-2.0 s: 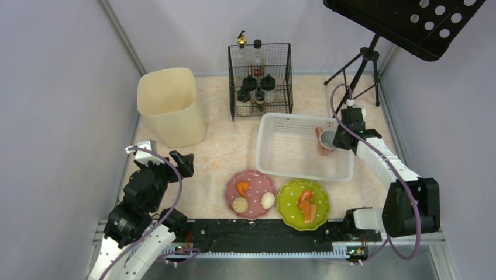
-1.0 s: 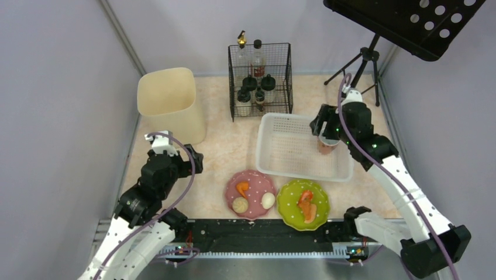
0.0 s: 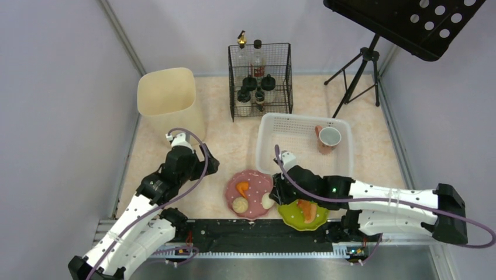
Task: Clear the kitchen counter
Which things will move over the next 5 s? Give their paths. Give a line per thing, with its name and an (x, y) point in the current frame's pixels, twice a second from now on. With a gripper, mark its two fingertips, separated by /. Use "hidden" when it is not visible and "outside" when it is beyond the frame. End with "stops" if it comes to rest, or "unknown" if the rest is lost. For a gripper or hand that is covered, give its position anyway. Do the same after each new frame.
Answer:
pink dotted plate: (250, 194) (250, 194) (250, 194) (249, 193) (247, 193) (241, 189) (235, 188) (227, 190) (225, 192) (227, 190) (230, 189)
orange chicken piece: (243, 189) (243, 189) (242, 188) (242, 188) (241, 187) (235, 183) (228, 182) (218, 186) (216, 188) (218, 189) (221, 190)
beige round bun: (240, 205) (240, 205) (240, 205) (239, 203) (237, 203) (229, 198) (224, 198) (217, 203) (219, 205) (225, 204) (231, 204)
white egg: (268, 200) (268, 200) hidden hidden (264, 199) (257, 197) (251, 195) (243, 194) (242, 191) (244, 185) (248, 182)
robot's left gripper: (197, 168)/(217, 162) (197, 168)/(216, 161) (197, 170)/(216, 163) (198, 173)/(218, 165) (199, 172)/(218, 165) (199, 172)/(218, 165) (197, 172)/(216, 164) (197, 172)/(216, 164) (197, 174)/(216, 166) (201, 185)/(218, 176) (202, 190)/(215, 181)
robot's right gripper: (270, 195)/(274, 192) (264, 217)/(269, 213) (262, 219)/(270, 214) (257, 216)/(267, 213) (258, 210)/(269, 209) (248, 209)/(258, 208) (242, 206)/(251, 207) (243, 205)/(245, 205) (246, 200)/(248, 200) (251, 193)/(253, 193) (255, 189)/(256, 189)

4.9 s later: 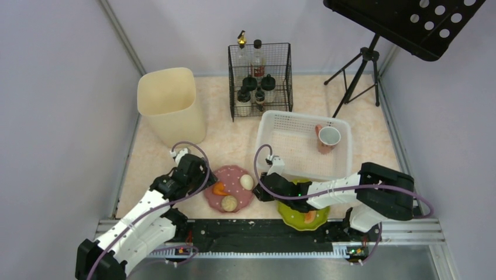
pink dotted plate: (229, 189) (233, 190) (233, 190) (233, 190) (234, 190) (236, 192) (238, 193) (240, 193) (244, 190) stops
orange chicken piece: (220, 190) (224, 191) (224, 191) (224, 191) (225, 192) (227, 194) (229, 195) (232, 195) (236, 190) (241, 190) (242, 193)
beige round bun: (229, 203) (235, 204) (235, 204) (235, 204) (236, 205) (239, 207) (241, 207) (243, 207) (246, 205) (250, 204) (253, 205)
white egg: (246, 182) (250, 181) (250, 181) (250, 180) (250, 181) (252, 182) (254, 182) (257, 183) (262, 183) stops
robot's left gripper: (202, 187)/(216, 178) (202, 191)/(209, 185) (208, 193)/(213, 189) (209, 193)/(214, 189) (209, 193)/(216, 188) (211, 193)/(218, 188) (214, 193)/(221, 189) (217, 192)/(226, 187) (222, 185)/(228, 183) (231, 182)/(233, 180) (230, 191)/(236, 188)
robot's right gripper: (254, 190)/(255, 189) (258, 188)/(259, 188) (258, 189)/(258, 188) (257, 189)/(257, 189) (257, 189)/(258, 189) (261, 190)/(261, 190) (263, 191)/(264, 191) (265, 192)/(266, 192) (269, 192)/(269, 192) (274, 194)/(275, 194) (270, 190)/(271, 190)

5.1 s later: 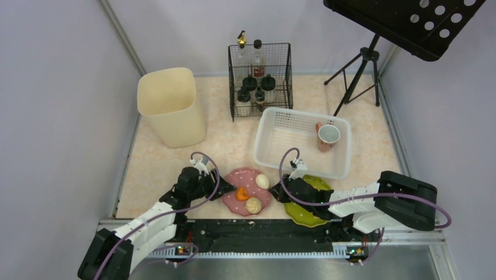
pink dotted plate: (246, 191) (247, 193) (247, 194) (246, 196) (246, 195) (246, 188) (247, 172) (241, 156) (236, 146) (219, 124) (202, 96)
orange chicken piece: (242, 193) (243, 195) (243, 196) (242, 198) (241, 197) (241, 191) (242, 176) (237, 160) (233, 150) (217, 128) (200, 100)
beige round bun: (253, 205) (254, 206) (255, 207) (254, 209) (254, 209) (255, 203) (256, 188) (252, 172) (247, 160) (233, 134) (217, 105)
white egg: (263, 181) (263, 183) (263, 184) (263, 186) (263, 184) (264, 177) (266, 162) (262, 149) (258, 144) (240, 117) (224, 88)
robot's left gripper: (231, 192)/(236, 189) (232, 194)/(235, 191) (232, 193)/(234, 191) (231, 193)/(233, 191) (230, 193)/(232, 191) (229, 191)/(231, 189) (229, 175)/(231, 173) (224, 151)/(226, 149) (219, 146)/(221, 144) (203, 128)/(204, 125) (186, 100)/(186, 96)
robot's right gripper: (270, 190)/(271, 190) (270, 190)/(270, 190) (270, 192)/(271, 192) (269, 195)/(270, 195) (270, 192)/(270, 192) (270, 188)/(271, 187) (272, 173)/(273, 173) (277, 156)/(281, 155) (281, 152)/(288, 150) (284, 153)/(291, 151) (284, 157)/(290, 155)

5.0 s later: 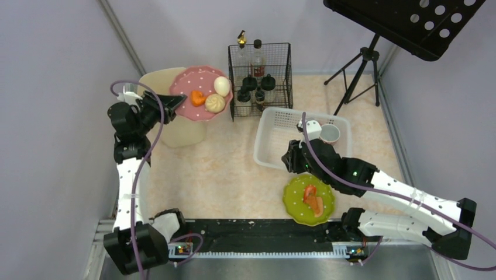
pink dotted plate: (201, 94) (173, 86) (159, 89) (146, 96) (139, 97) (145, 97) (153, 97) (158, 80) (152, 72) (190, 92) (232, 114)
orange chicken piece: (198, 98) (172, 90) (158, 93) (146, 100) (141, 101) (149, 101) (161, 107) hidden hidden hidden hidden
beige round bun: (215, 103) (190, 90) (176, 93) (165, 99) (159, 102) (163, 105) hidden hidden hidden hidden hidden
white egg: (222, 86) (188, 73) (174, 77) (162, 85) (157, 89) (161, 92) hidden hidden hidden hidden hidden
robot's left gripper: (184, 99)/(184, 95) (159, 94)/(159, 90) (140, 95)/(140, 91) (130, 108)/(130, 103) (123, 105)/(125, 100) (131, 101)/(135, 97) (141, 98)/(146, 96) (149, 79)/(156, 79) (145, 67)/(151, 67) (153, 62)/(160, 61) (217, 96)/(222, 95)
robot's right gripper: (283, 157)/(290, 155) (281, 159)/(287, 157) (277, 164)/(284, 161) (276, 166)/(282, 164) (277, 170)/(282, 167) (279, 172)/(284, 170) (279, 174)/(284, 172) (278, 174)/(283, 171) (277, 174)/(282, 172) (283, 172)/(289, 169) (309, 149)/(323, 146)

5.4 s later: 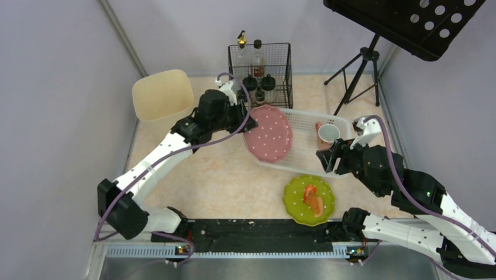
pink dotted plate: (268, 134) (278, 137) (287, 141) (294, 144) (293, 147) (292, 147) stops
robot's left gripper: (252, 124)/(257, 123) (266, 127)/(270, 126) (275, 130)/(280, 130) (282, 136)/(286, 136) (274, 143)/(285, 143) (264, 149)/(281, 150) (259, 140)/(277, 142) (254, 137)/(272, 139) (233, 153)/(251, 155) (216, 159)/(232, 161) (209, 162)/(226, 164)
robot's right gripper: (318, 151)/(332, 147) (316, 154)/(330, 151) (313, 159)/(327, 156) (311, 162)/(324, 159) (309, 164)/(323, 160) (308, 165)/(321, 162) (309, 166)/(324, 164) (304, 187)/(310, 185) (297, 197)/(297, 197) (289, 197)/(289, 197) (283, 198)/(283, 198)

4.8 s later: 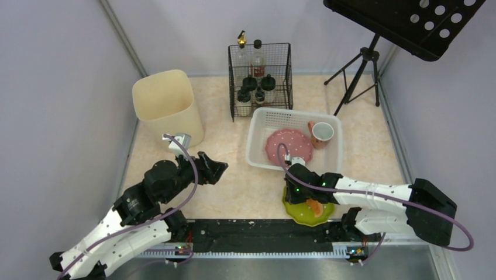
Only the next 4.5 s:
green dotted plate: (308, 200) (298, 200) (276, 198) (255, 194) stops
red-orange seafood pieces: (313, 200) (302, 202) (280, 200) (260, 196) stops
robot's left gripper: (211, 162)/(227, 164) (208, 163)/(225, 165) (204, 164)/(222, 165) (200, 167)/(218, 167) (205, 174)/(222, 172) (222, 189)/(238, 189) (224, 193)/(237, 189) (230, 194)/(241, 190) stops
robot's right gripper: (286, 199)/(286, 199) (275, 198)/(275, 198) (252, 195)/(252, 195) (225, 187)/(226, 187) (234, 175)/(243, 172) (272, 182)/(283, 179) (283, 194)/(294, 191) (283, 201)/(292, 200) (276, 198)/(284, 198) (277, 197)/(281, 197)

